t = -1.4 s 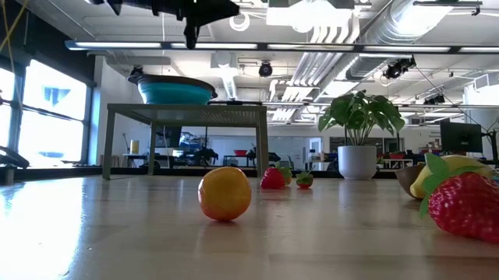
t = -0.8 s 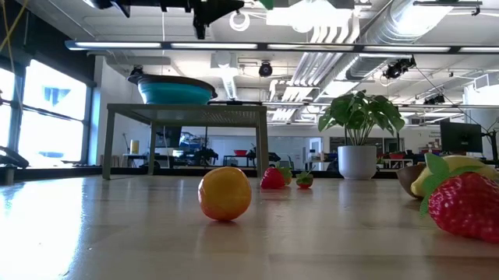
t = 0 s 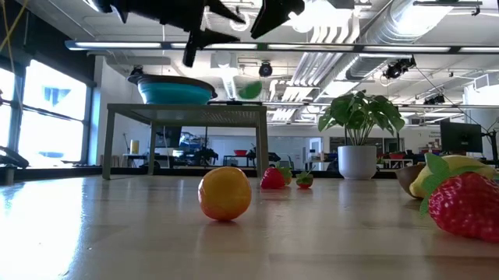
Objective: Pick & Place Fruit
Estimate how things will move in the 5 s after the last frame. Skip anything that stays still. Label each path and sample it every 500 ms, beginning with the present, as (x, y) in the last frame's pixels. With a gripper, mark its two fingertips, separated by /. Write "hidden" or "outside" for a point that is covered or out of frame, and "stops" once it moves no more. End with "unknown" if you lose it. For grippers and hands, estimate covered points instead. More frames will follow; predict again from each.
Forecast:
green lime half: (250, 90) (190, 123) (130, 155) (94, 175) stops
robot's left gripper: (242, 37)/(247, 21) (228, 25)/(229, 23) (200, 12)/(200, 12) outside outside (163, 22)/(163, 22) (132, 72)/(132, 72) (85, 108)/(85, 108) (57, 116)/(57, 116) (85, 125)/(85, 125) (75, 152)/(75, 152)
robot's right gripper: (257, 37)/(257, 33) (275, 35)/(275, 36) outside outside outside outside (300, 14)/(300, 14) (300, 18)/(300, 18) (300, 21)/(300, 21) stops

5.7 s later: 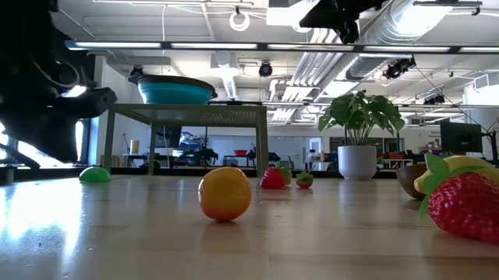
green lime half: (94, 175) (94, 175) (94, 175) (94, 175) (94, 175) (94, 175) (99, 175) (107, 175) (115, 176) (146, 156) (187, 127)
robot's left gripper: (68, 158)/(75, 157) (55, 162)/(105, 160) (56, 168)/(104, 170) (70, 176)/(114, 177) (79, 180)/(121, 182) (76, 182)/(118, 185) (82, 183)/(114, 185) (89, 183)/(115, 184) (101, 179)/(126, 181) (135, 165)/(159, 165) (176, 137)/(198, 133)
robot's right gripper: (300, 24)/(300, 24) (300, 21)/(300, 21) (300, 20)/(300, 20) (300, 21)/(300, 21) (300, 21)/(300, 21) (300, 21)/(300, 21) (300, 21)/(300, 21) (300, 21)/(300, 21) (299, 19)/(299, 19) (298, 17)/(298, 17) (302, 10)/(302, 10)

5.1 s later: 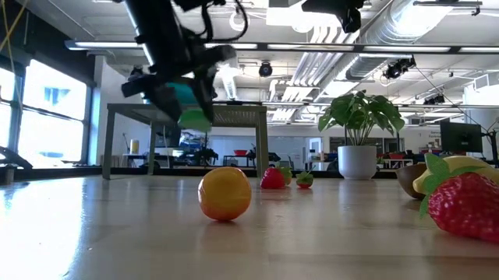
green lime half: (195, 121) (206, 73) (209, 52) (200, 59) (185, 75) hidden hidden hidden hidden hidden hidden
robot's left gripper: (184, 129)/(207, 124) (215, 74)/(236, 64) (203, 54)/(221, 50) (193, 62)/(209, 62) (178, 74)/(194, 75) (181, 87)/(196, 88) (182, 87)/(200, 88) (189, 74)/(198, 72) (200, 44)/(200, 44) (209, 39)/(209, 39) (212, 39)/(212, 39)
robot's right gripper: (303, 8)/(303, 8) (306, 1)/(306, 1) outside outside (313, 1)/(313, 1) (315, 9)/(315, 9) (315, 10)/(315, 10) (314, 5)/(314, 5) (315, 6)/(315, 6) (320, 15)/(320, 15) (318, 18)/(318, 18)

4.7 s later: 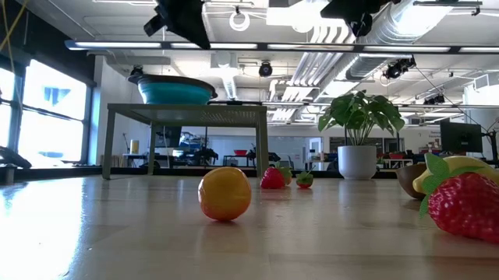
red strawberry with green leaves: (274, 177) (274, 177) (274, 177) (274, 177) (274, 177) (274, 177) (274, 177) (274, 177) (272, 172) (270, 146) (268, 120)
robot's left gripper: (209, 48)/(209, 48) (208, 31)/(208, 31) (211, 16)/(211, 16) (224, 6)/(224, 6) (229, 10)/(229, 10) stops
robot's right gripper: (321, 15)/(321, 15) (311, 27)/(311, 27) (292, 57)/(292, 57) (292, 84)/(292, 84) (296, 90)/(296, 90) (292, 125)/(290, 130) (288, 162)/(287, 165) (285, 167)/(284, 169) (281, 169)/(280, 170) (280, 170)/(280, 170) (281, 159)/(281, 159)

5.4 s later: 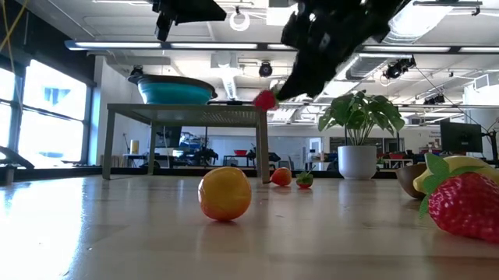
red strawberry with green leaves: (266, 100) (271, 21) (270, 16) (269, 11) stops
robot's left gripper: (227, 15)/(227, 15) (225, 18)/(225, 18) (227, 40)/(236, 23) (233, 29)/outside (251, 29)/outside (256, 24)/outside (257, 23)/outside (257, 22)/outside (266, 26)/outside (273, 26)/outside (278, 23)/outside
robot's right gripper: (279, 99)/(279, 99) (283, 24)/(283, 25) (281, 18)/(281, 18) (280, 13)/(280, 13) stops

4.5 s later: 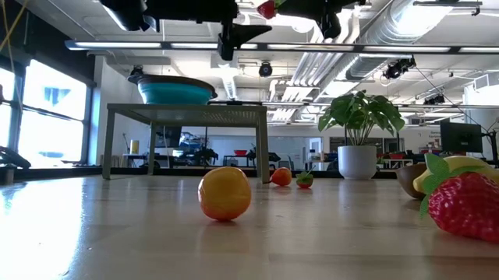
red strawberry with green leaves: (268, 9) (269, 10) (269, 9) (269, 7) (269, 7) (269, 7) (269, 7) (267, 5) (240, 18) (195, 44) (180, 57)
robot's left gripper: (273, 26)/outside (278, 23)/outside (280, 17)/outside (281, 14)/outside (281, 14)/outside (281, 16)/outside (281, 16)/outside (280, 14)/outside (248, 24)/(253, 12) (200, 50)/(208, 43) (168, 68)/(178, 67)
robot's right gripper: (279, 11)/(279, 12) (280, 13)/(280, 13) (280, 13)/(280, 13) (280, 13)/(280, 13) (280, 12)/(280, 12) (280, 13)/(281, 15) (279, 3)/(282, 19) (300, 6)/(306, 26) (313, 15)/(320, 32) (315, 25)/(323, 39) (316, 32)/(325, 44)

